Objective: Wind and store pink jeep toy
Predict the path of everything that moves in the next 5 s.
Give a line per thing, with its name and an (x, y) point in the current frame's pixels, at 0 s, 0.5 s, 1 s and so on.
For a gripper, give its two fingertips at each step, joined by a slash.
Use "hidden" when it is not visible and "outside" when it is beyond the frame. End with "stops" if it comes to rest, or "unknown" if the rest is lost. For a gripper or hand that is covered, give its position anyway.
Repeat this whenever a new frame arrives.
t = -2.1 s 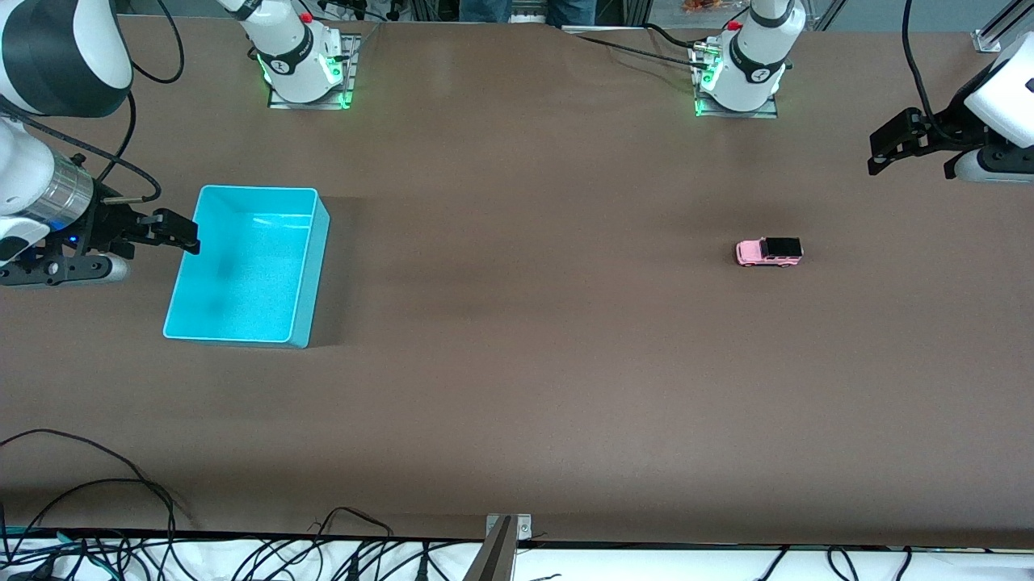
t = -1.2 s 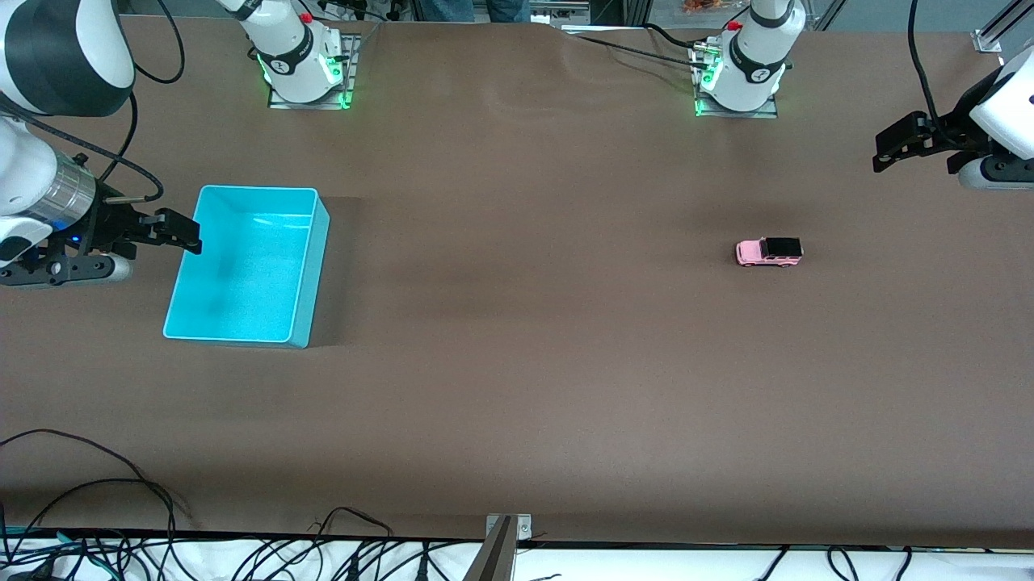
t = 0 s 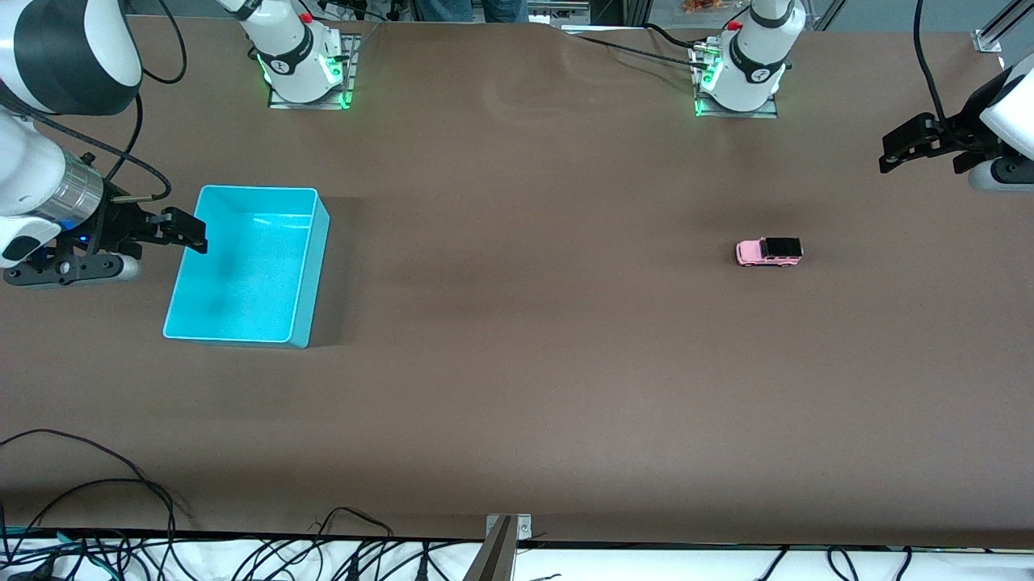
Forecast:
robot's left gripper: (884, 165)/(952, 166) (885, 165)/(952, 166) (885, 165)/(952, 166) (883, 161)/(951, 162) (881, 163)/(948, 164) (873, 169)/(939, 170) (882, 197)/(950, 197) (874, 203)/(940, 202) (859, 215)/(920, 214) (861, 211)/(915, 207) (821, 230)/(869, 227)

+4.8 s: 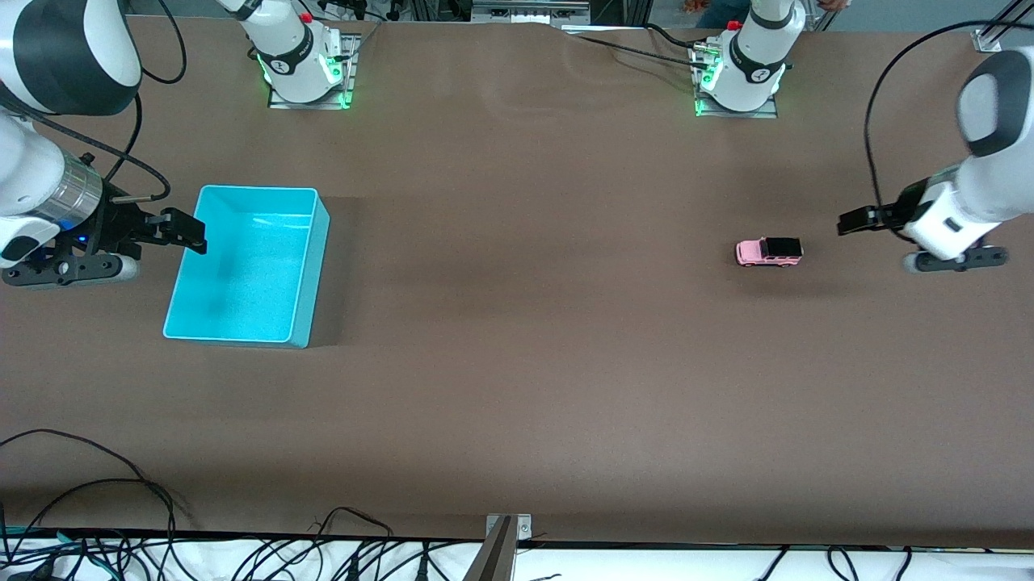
robot's left gripper: (842, 228)/(892, 224) (814, 236)/(863, 239) (798, 229)/(841, 249) (790, 226)/(823, 258) (791, 236)/(811, 274) (784, 245)/(802, 282) (781, 245)/(797, 282) (776, 237)/(790, 275) (769, 228)/(781, 265) (769, 244)/(775, 265) (760, 257)/(762, 279)

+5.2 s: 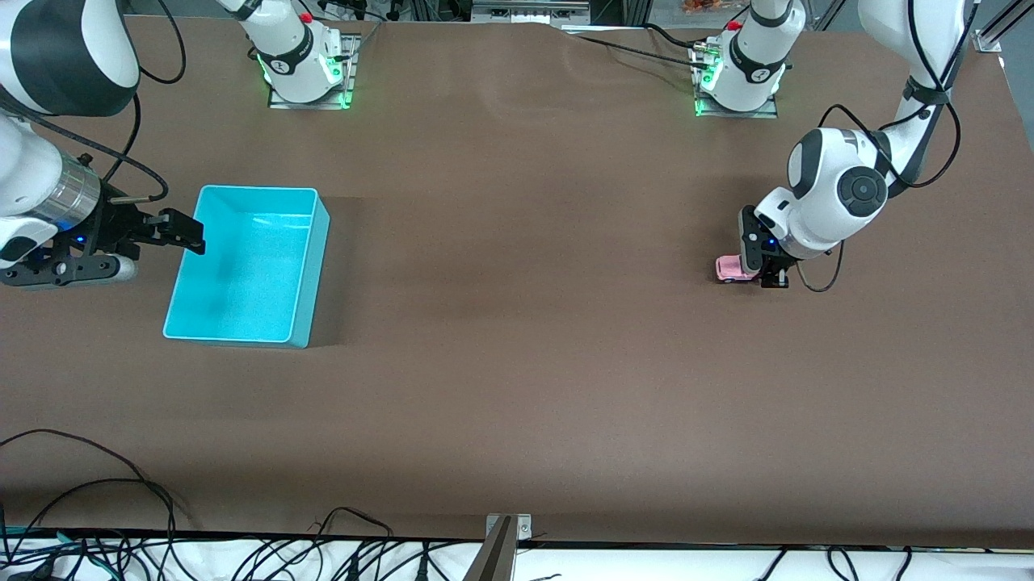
pink toy jeep: (748, 268) (740, 266) (737, 267) (754, 268) (785, 265) (816, 263) (838, 261) (827, 261) (816, 261) (763, 264) (667, 269)
robot's left gripper: (755, 257)/(757, 279) (745, 256)/(747, 278) (738, 256)/(740, 278) (755, 256)/(758, 278) (793, 254)/(797, 276) (834, 252)/(838, 273) (846, 251)/(849, 272) (845, 249)/(849, 274) (846, 244)/(853, 282) (851, 249)/(858, 288) (896, 255)/(916, 295)

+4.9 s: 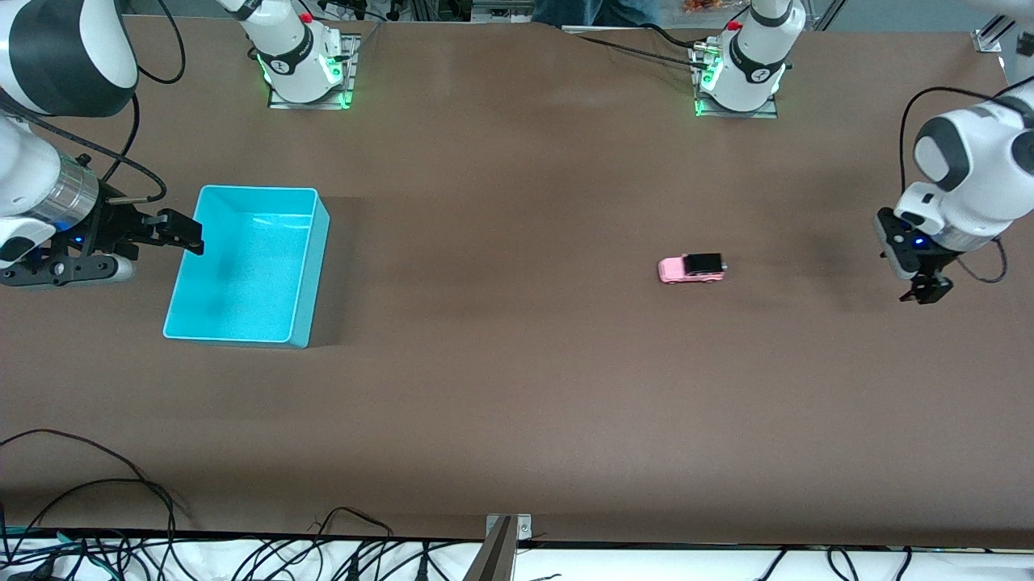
pink toy jeep: (691, 268) (567, 274) (417, 278) (349, 279) (346, 279) (346, 279) (346, 279) (346, 279) (346, 281) (347, 286) (348, 291)
robot's left gripper: (886, 258)/(905, 298) (916, 236)/(941, 277) (948, 234)/(981, 278) (997, 209)/outside (1010, 183)/outside (926, 160)/(996, 187) (887, 156)/(960, 167) (890, 156)/(962, 152) (895, 185)/(965, 179) (897, 179)/(965, 172) (892, 177)/(960, 170)
robot's right gripper: (141, 254)/(200, 249) (141, 254)/(200, 249) (141, 254)/(200, 249) (141, 255)/(200, 249) (160, 264)/(218, 254) (230, 287)/(272, 250) (303, 305)/(323, 260) (339, 299)/(349, 257) (349, 292)/(354, 251) (348, 288)/(349, 262) (356, 290)/(357, 268)

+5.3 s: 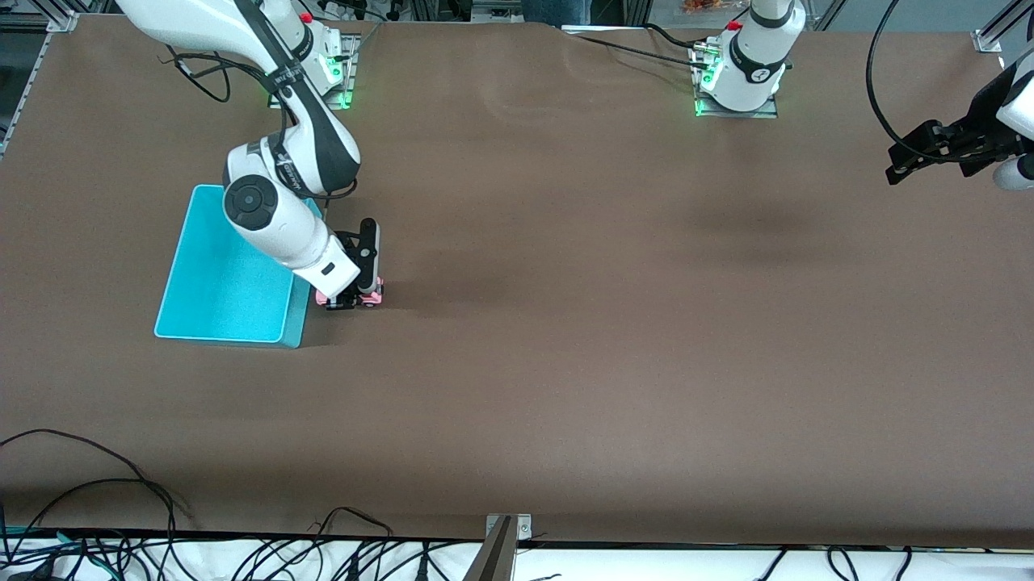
pink toy jeep: (349, 294) (285, 279) (221, 265) (234, 257) (246, 250) stops
robot's right gripper: (357, 298)/(359, 275) (295, 293)/(297, 267) (222, 276)/(224, 250) (240, 266)/(243, 244) (254, 259)/(256, 238) (256, 263)/(260, 230) (242, 293)/(251, 249) (213, 302)/(248, 258) (176, 278)/(232, 261) (138, 265)/(199, 258) (153, 261)/(212, 254)

